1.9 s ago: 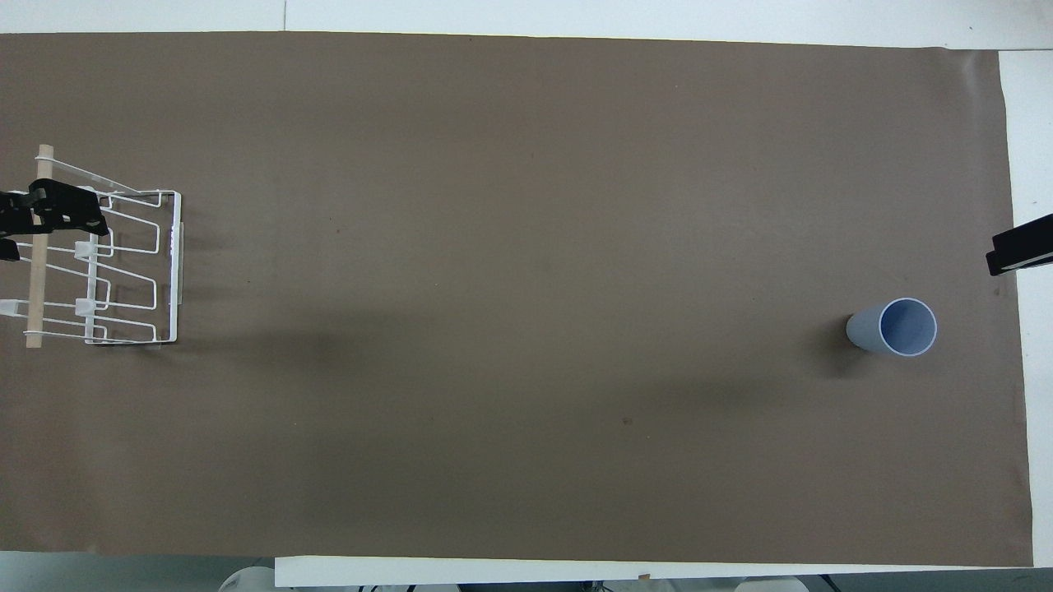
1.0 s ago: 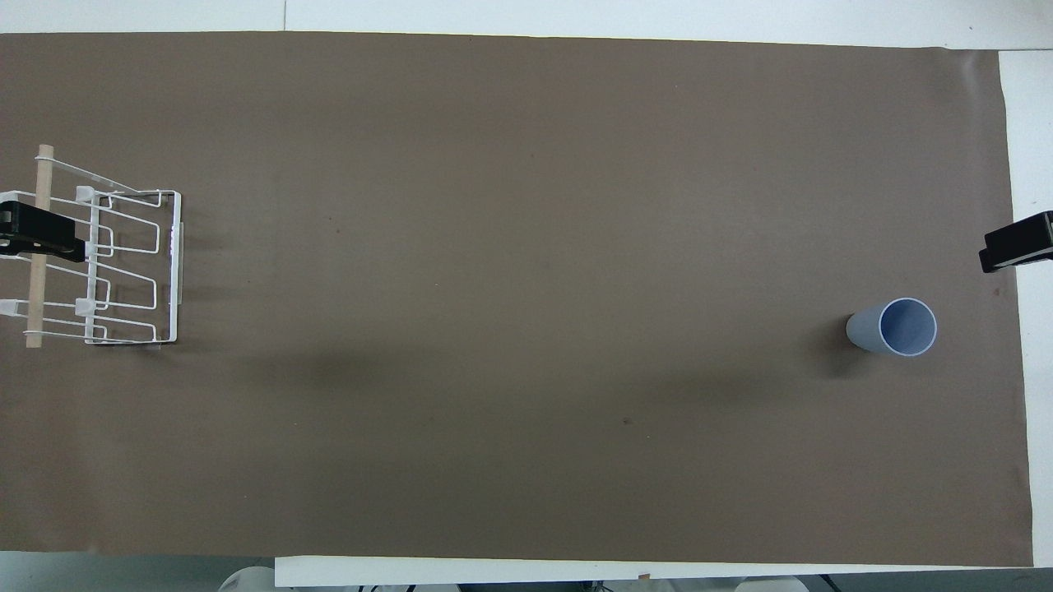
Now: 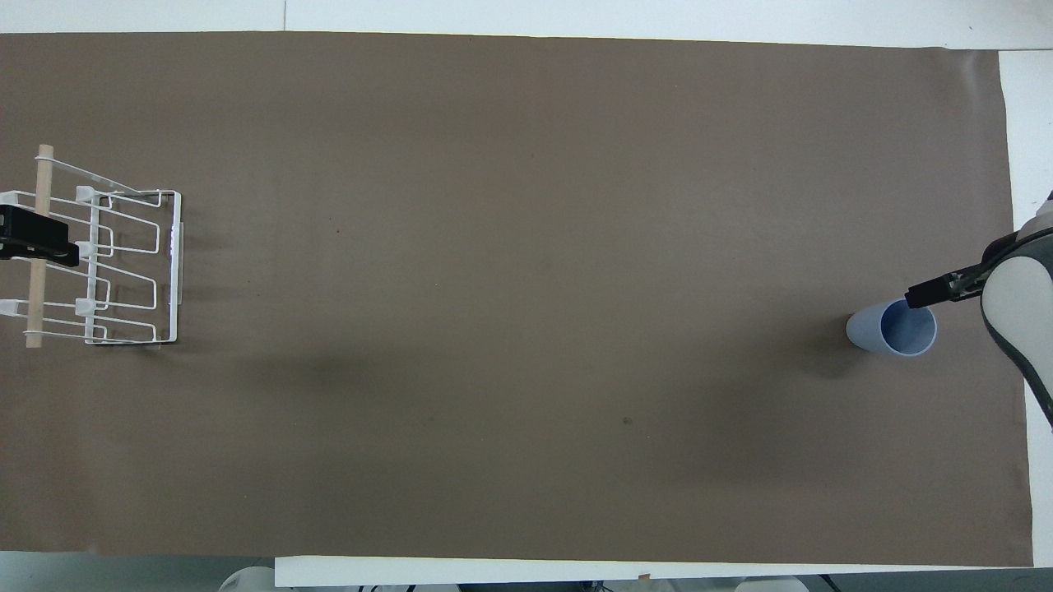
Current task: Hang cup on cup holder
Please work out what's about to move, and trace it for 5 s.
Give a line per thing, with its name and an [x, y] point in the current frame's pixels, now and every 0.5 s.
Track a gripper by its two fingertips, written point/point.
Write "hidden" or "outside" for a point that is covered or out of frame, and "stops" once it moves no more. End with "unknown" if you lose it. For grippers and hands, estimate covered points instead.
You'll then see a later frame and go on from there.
blue plastic cup: [892, 327] [892, 327] [892, 327] [885, 328] [846, 316] [707, 288] [532, 272] [419, 283] [390, 291] [388, 298] [382, 301]
robot's left gripper: [69, 256]/outside [69, 256]/outside [69, 256]/outside [70, 256]/outside [64, 255]/outside [78, 239]/outside [195, 225]/[151, 302] [317, 236]/[295, 324] [352, 235]/[337, 325] [392, 257]/[380, 336] [392, 261]/[381, 331]
robot's right gripper: [987, 278]/[921, 294] [966, 305]/[906, 321] [966, 311]/[911, 328] [924, 318]/[914, 322] [885, 310]/[882, 311] [733, 287]/[731, 287] [552, 271]/[550, 270] [434, 301]/[432, 300] [421, 307]/[419, 306] [414, 314]/[412, 313] [415, 316]/[407, 310]

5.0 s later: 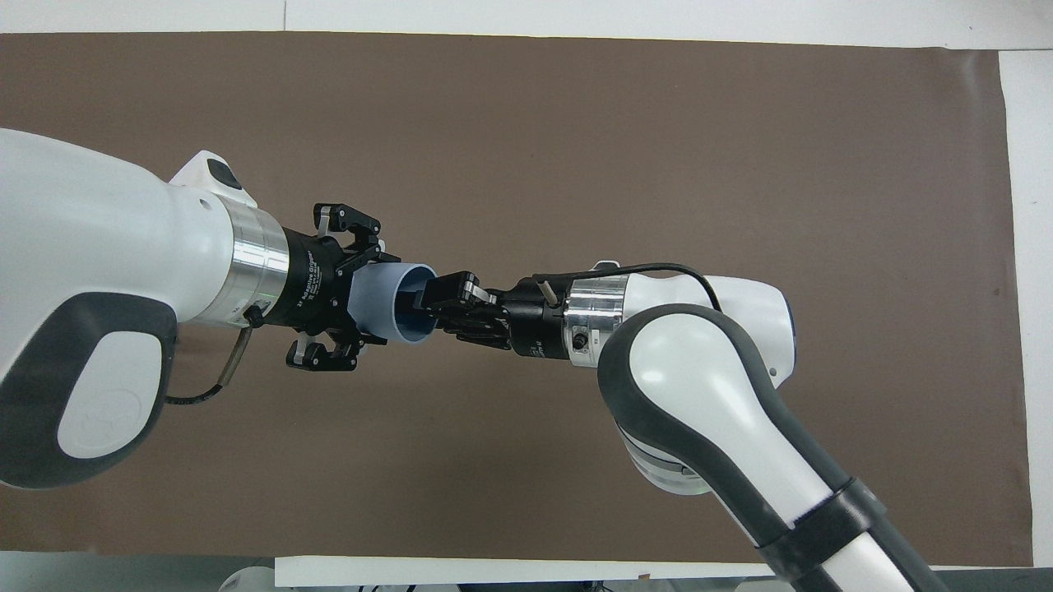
blue plastic cup: [382, 301] [350, 285] [237, 263] hidden [79, 171] [57, 170] [48, 172] [63, 171] [74, 172] hidden hidden
robot's left gripper: [391, 262]/[379, 332] [340, 246]/[334, 316] [224, 227]/[215, 293] [161, 214]/[136, 269] [121, 178]/[90, 229] [63, 151]/[37, 206] [64, 159]/[44, 213] [79, 154]/[57, 206] [81, 147]/[57, 204] [99, 155]/[77, 216] [117, 158]/[75, 223]
robot's right gripper: [418, 316]/[406, 306] [496, 273]/[461, 238] [687, 240]/[641, 225] [875, 223]/[806, 228] outside/[964, 237] outside/[968, 261] outside/[979, 264] outside/[975, 269] stops

